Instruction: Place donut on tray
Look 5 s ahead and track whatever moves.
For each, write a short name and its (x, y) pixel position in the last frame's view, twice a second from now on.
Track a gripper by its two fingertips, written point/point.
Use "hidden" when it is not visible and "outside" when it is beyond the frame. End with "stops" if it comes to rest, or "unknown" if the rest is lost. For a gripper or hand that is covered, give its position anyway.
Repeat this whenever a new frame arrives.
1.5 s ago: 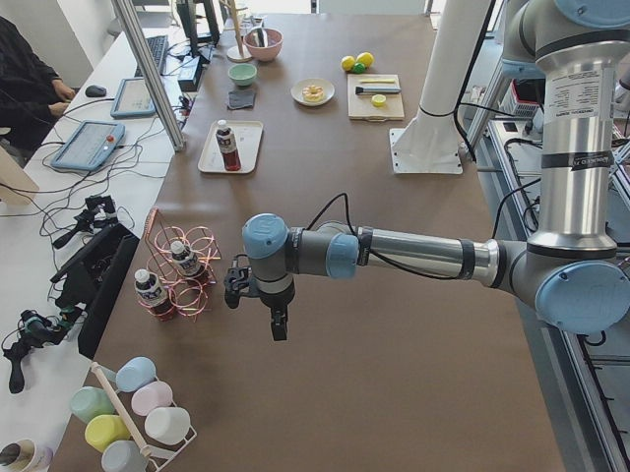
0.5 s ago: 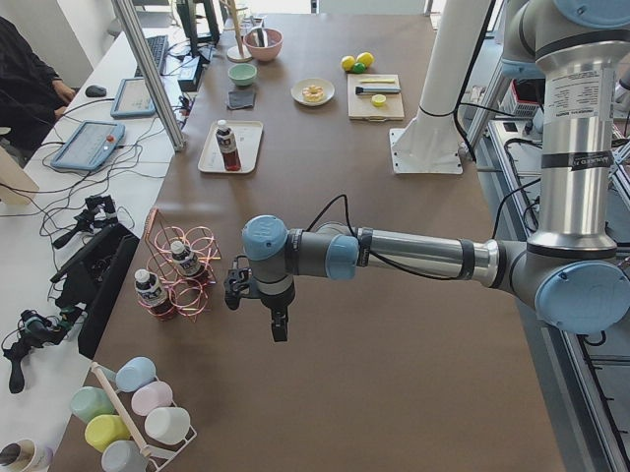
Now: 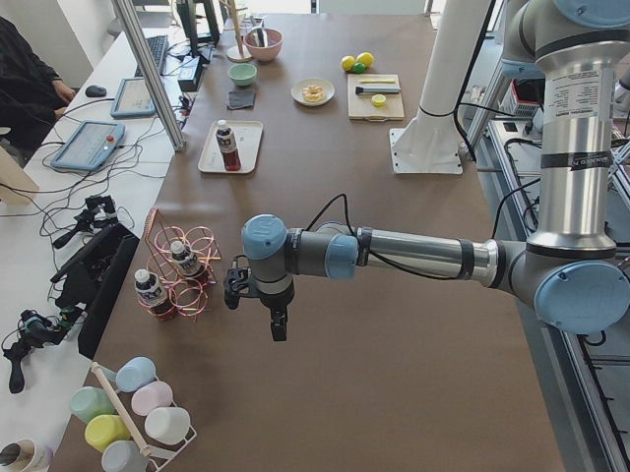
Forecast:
right gripper: outside outside outside outside outside outside outside outside outside (296, 39)/(297, 34) (302, 60)/(303, 55)

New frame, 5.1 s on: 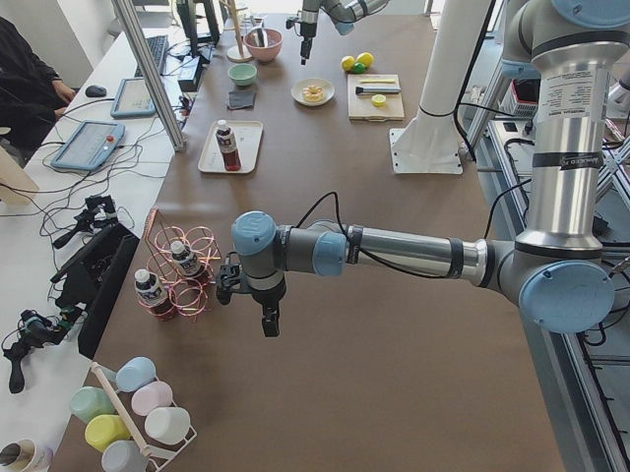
cream plate with donut: (312, 92) (312, 92) (312, 92) (313, 92) (317, 92) (314, 84) (308, 71) (291, 70) (265, 77) (248, 98) (233, 118)
right gripper: (303, 64)/(304, 58) (309, 71)/(310, 65) (314, 77)/(315, 72) (318, 82)/(319, 77) (320, 82)/(320, 78) (317, 74)/(317, 70) (313, 61)/(314, 57) (300, 61)/(301, 57) (280, 69)/(282, 66) (265, 90)/(267, 87) (251, 111)/(254, 107)

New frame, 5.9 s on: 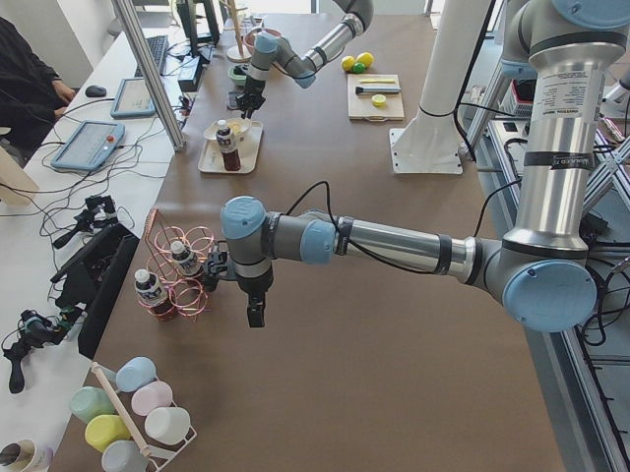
left gripper: (257, 326)/(257, 321) (257, 326)/(257, 320) (256, 326)/(256, 320) (256, 326)/(256, 320) (257, 328)/(257, 322) (258, 328)/(258, 323) (258, 328)/(258, 323) (263, 331)/(263, 325) (272, 336)/(272, 330) (280, 338)/(280, 332) (286, 333)/(286, 327)
right gripper: (243, 118)/(249, 118) (241, 105)/(252, 106) (239, 92)/(254, 93) (243, 75)/(260, 74) (262, 50)/(274, 41) (279, 30)/(286, 20) (294, 17)/(296, 11) (302, 13)/(302, 9) (305, 16)/(305, 11) (307, 18)/(307, 13) (308, 12)/(308, 7)

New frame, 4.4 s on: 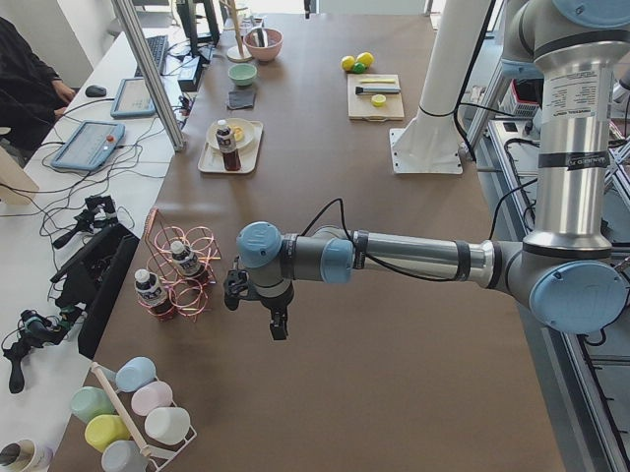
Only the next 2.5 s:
left gripper: (280, 339)/(280, 333) (285, 334)/(285, 328) (289, 333)/(289, 328) (293, 335)/(293, 329) stops

